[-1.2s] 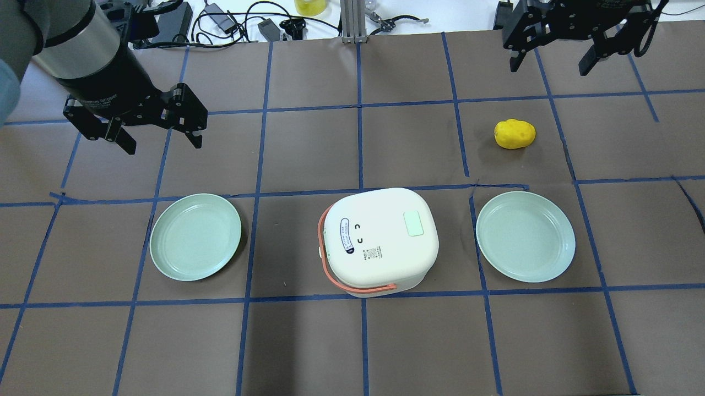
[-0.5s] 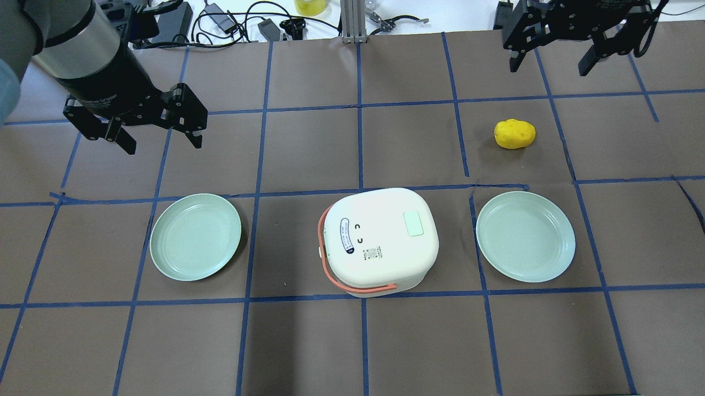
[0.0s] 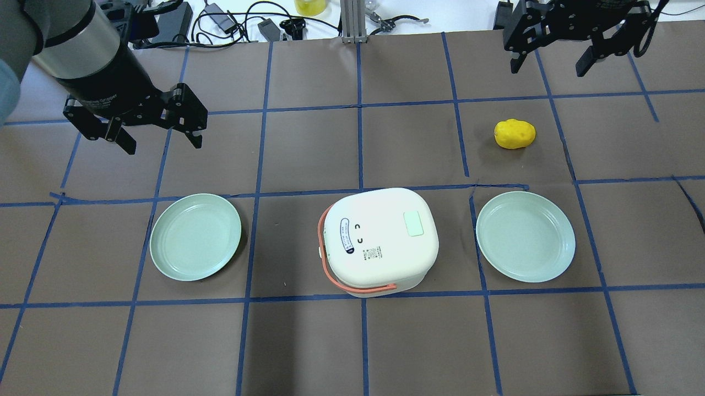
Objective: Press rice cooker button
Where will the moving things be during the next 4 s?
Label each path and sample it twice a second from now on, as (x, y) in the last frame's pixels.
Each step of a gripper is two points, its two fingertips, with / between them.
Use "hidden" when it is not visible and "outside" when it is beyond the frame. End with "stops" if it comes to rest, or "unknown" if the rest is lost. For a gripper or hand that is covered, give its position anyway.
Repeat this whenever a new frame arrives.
white rice cooker lid: (381, 238) (381, 238) (381, 238) (381, 238) (381, 238) (381, 238) (381, 234) (367, 229) (340, 224)
robot's right gripper: (516, 68)/(577, 72) (507, 90)/(534, 92) (479, 141)/(479, 141) (433, 190)/(433, 190) (417, 210)/(417, 210) (415, 218)/(415, 218) (414, 208)/(420, 208) (419, 149)/(465, 150) (485, 87)/(547, 87)

